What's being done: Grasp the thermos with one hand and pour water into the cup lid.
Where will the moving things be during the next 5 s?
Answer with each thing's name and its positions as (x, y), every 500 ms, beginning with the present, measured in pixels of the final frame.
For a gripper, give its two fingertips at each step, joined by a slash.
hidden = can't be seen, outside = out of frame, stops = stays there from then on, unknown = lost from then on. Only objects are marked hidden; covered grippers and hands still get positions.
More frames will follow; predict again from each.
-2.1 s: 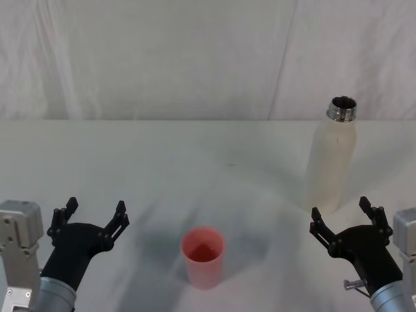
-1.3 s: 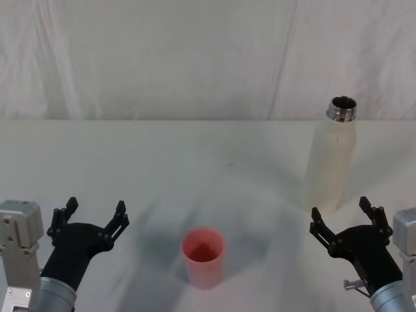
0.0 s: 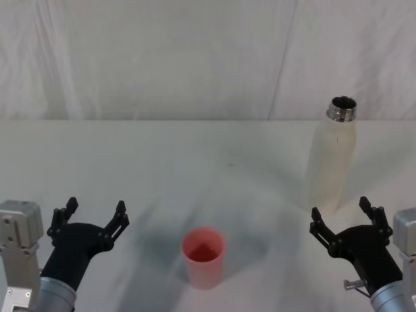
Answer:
robot's right gripper: (311, 206)/(356, 196) (312, 205)/(357, 196) (315, 204)/(359, 196) (315, 196)/(357, 189) (317, 190)/(357, 182) (313, 182)/(351, 175) (313, 178)/(350, 172) (310, 173)/(347, 166) (308, 170)/(345, 164) (303, 167)/(339, 161) (299, 165)/(335, 158)

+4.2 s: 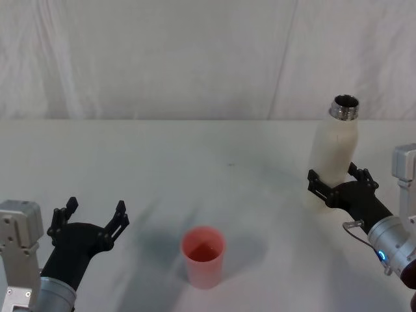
cream thermos with steel rim: (333, 155) (331, 155) (328, 154) (328, 154) (328, 154) (326, 152) (324, 146) (317, 145) (311, 152) (304, 167) (293, 181)
robot's right gripper: (307, 169)/(343, 163) (301, 165)/(337, 158) (299, 165)/(334, 158) (299, 165)/(334, 158) (299, 165)/(334, 158) (299, 165)/(333, 158) (297, 159)/(332, 149) (291, 163)/(327, 143) (290, 168)/(327, 142) (290, 183)/(324, 154) (287, 195)/(318, 163)

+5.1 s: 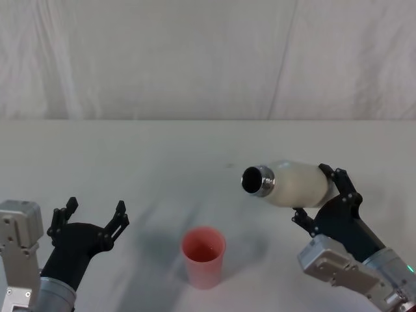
cream thermos with steel rim: (291, 184) (290, 191) (283, 196) (280, 198) (277, 200) (274, 200) (271, 200) stops
robot's right gripper: (286, 196)/(315, 164) (281, 200)/(307, 167) (275, 205)/(296, 171) (273, 210)/(291, 175) (272, 209)/(288, 174) (270, 209)/(284, 174) (267, 208)/(280, 174) (265, 209)/(278, 174) stops

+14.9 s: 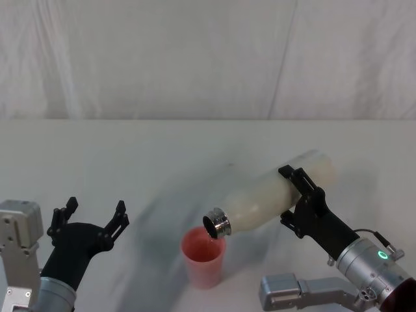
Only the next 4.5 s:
cream thermos with steel rim: (270, 194) (270, 194) (270, 194) (270, 195) (270, 195) (271, 194) (271, 195) (272, 185) (273, 172) (296, 152)
robot's right gripper: (267, 201)/(275, 168) (267, 201)/(275, 168) (267, 201)/(274, 168) (267, 202)/(274, 169) (267, 202)/(275, 169) (268, 201)/(275, 168) (268, 201)/(275, 169) (266, 199)/(276, 165) (264, 186)/(286, 149) (274, 171)/(307, 138)

